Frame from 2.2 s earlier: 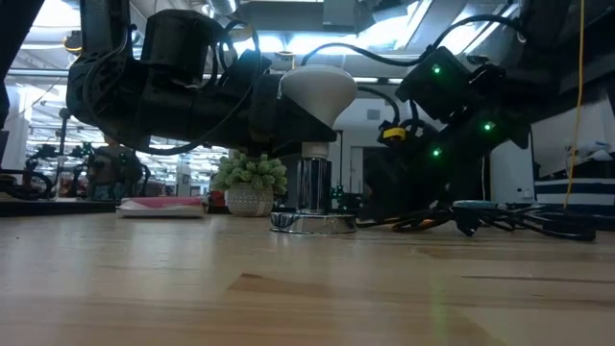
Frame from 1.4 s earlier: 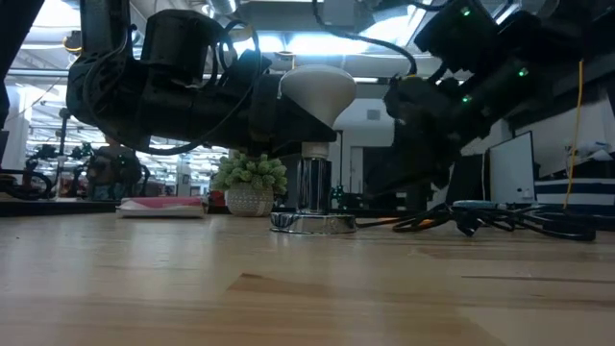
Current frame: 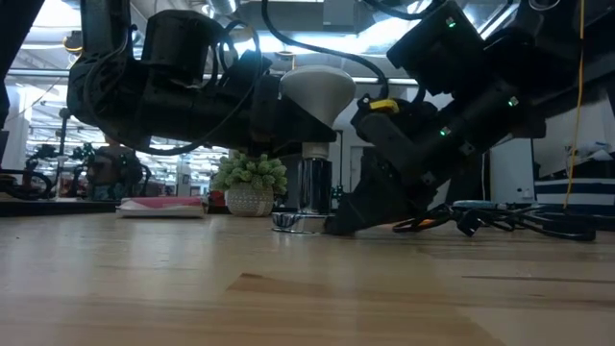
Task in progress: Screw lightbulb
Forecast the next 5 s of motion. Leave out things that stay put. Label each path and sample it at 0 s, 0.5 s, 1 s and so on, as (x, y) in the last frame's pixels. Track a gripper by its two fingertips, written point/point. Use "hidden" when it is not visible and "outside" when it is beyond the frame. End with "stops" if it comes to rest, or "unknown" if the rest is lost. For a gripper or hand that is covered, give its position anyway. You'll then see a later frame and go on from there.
black bundled power cord: (483, 221) (481, 221) (478, 221) (478, 220) (478, 220) (478, 220) (478, 220) (478, 220) (478, 220) (478, 220) (456, 219)
robot's right gripper: (333, 219)/(333, 219) (343, 227)/(343, 227) (379, 215)/(379, 215) (374, 196)/(374, 196) (370, 196)/(370, 196) (361, 187)/(361, 187) (355, 180)/(355, 181) (358, 176)/(358, 176) (360, 199)/(360, 199) (348, 215)/(348, 215) (345, 216)/(345, 216)

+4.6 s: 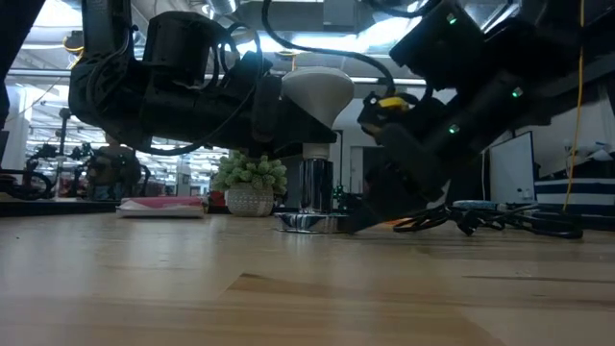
black bundled power cord: (478, 220) (451, 218) (428, 216) (418, 215) (418, 215) (416, 215) (389, 214) (382, 213) stops
robot's right gripper: (346, 214)/(346, 215) (346, 217)/(346, 217) (354, 208)/(354, 207) (361, 171)/(361, 171) (344, 182)/(344, 182) (344, 210)/(344, 210) (351, 207)/(351, 207) (360, 187)/(361, 187) (356, 141)/(357, 141) (340, 178)/(341, 178) (339, 211)/(339, 211)

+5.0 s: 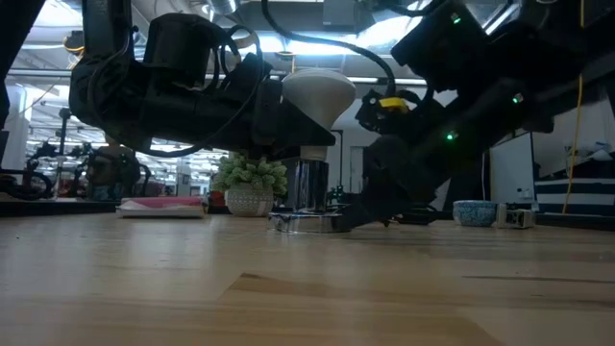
black bundled power cord: (381, 213) (293, 213) (258, 212) (257, 212) (256, 213) (256, 213) (256, 213) (256, 213) (256, 213) (239, 213) (223, 214)
robot's left gripper: (327, 147)/(334, 141) (327, 147)/(334, 140) (327, 147)/(334, 141) (326, 151)/(332, 145) (322, 151)/(329, 146) (320, 156)/(328, 150) (319, 157)/(328, 151) (319, 156)/(327, 151) (319, 157)/(327, 152) (319, 157)/(327, 151) (317, 162)/(326, 157)
robot's right gripper: (339, 211)/(339, 211) (350, 211)/(351, 211) (357, 184)/(357, 184) (350, 164)/(350, 164) (349, 164)/(349, 164) (322, 178)/(322, 178) (312, 204)/(312, 204) (322, 213)/(322, 213) (336, 211)/(336, 211) (352, 215)/(353, 215) (355, 174)/(356, 174)

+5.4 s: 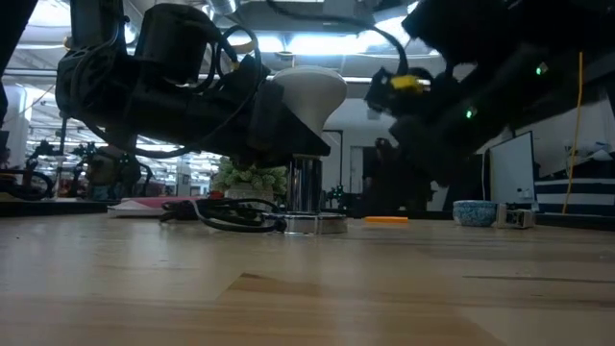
black bundled power cord: (223, 214) (223, 214) (202, 215) (201, 215) (199, 215) (197, 215) (193, 215) (184, 215) stops
robot's right gripper: (353, 201)/(353, 200) (343, 205)/(344, 205) (345, 202)/(345, 202) (347, 192)/(347, 191) (323, 173)/(323, 173) (333, 212)/(333, 212) (339, 211)/(339, 211) (347, 208)/(347, 208) (352, 150)/(352, 150) (347, 130)/(347, 130) (337, 148)/(337, 148)

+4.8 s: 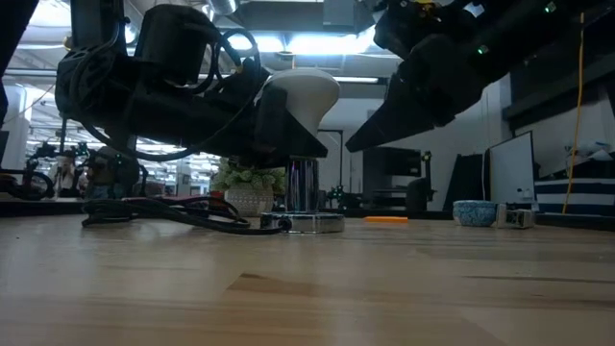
robot's right gripper: (347, 132)/(347, 133) (327, 165)/(327, 164) (344, 56)/(344, 57) (308, 31)/(308, 31) (304, 55)/(304, 56) (300, 74)/(300, 74) (301, 78)/(302, 78) (302, 80)/(302, 81) stops

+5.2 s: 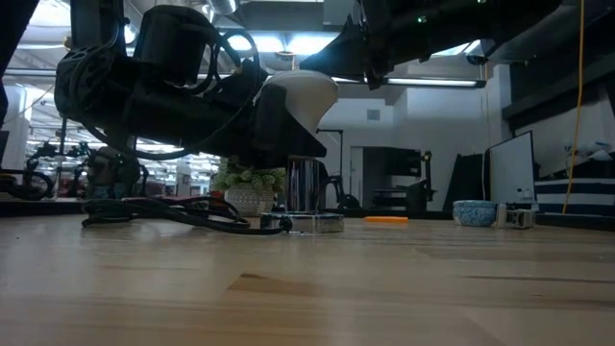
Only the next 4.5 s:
robot's left gripper: (314, 159)/(324, 153) (313, 163)/(323, 156) (312, 161)/(327, 150) (313, 152)/(326, 143) (313, 149)/(326, 142) (301, 141)/(317, 135) (262, 137)/(274, 123) (297, 139)/(307, 125) (297, 147)/(307, 132) (305, 142)/(316, 127)

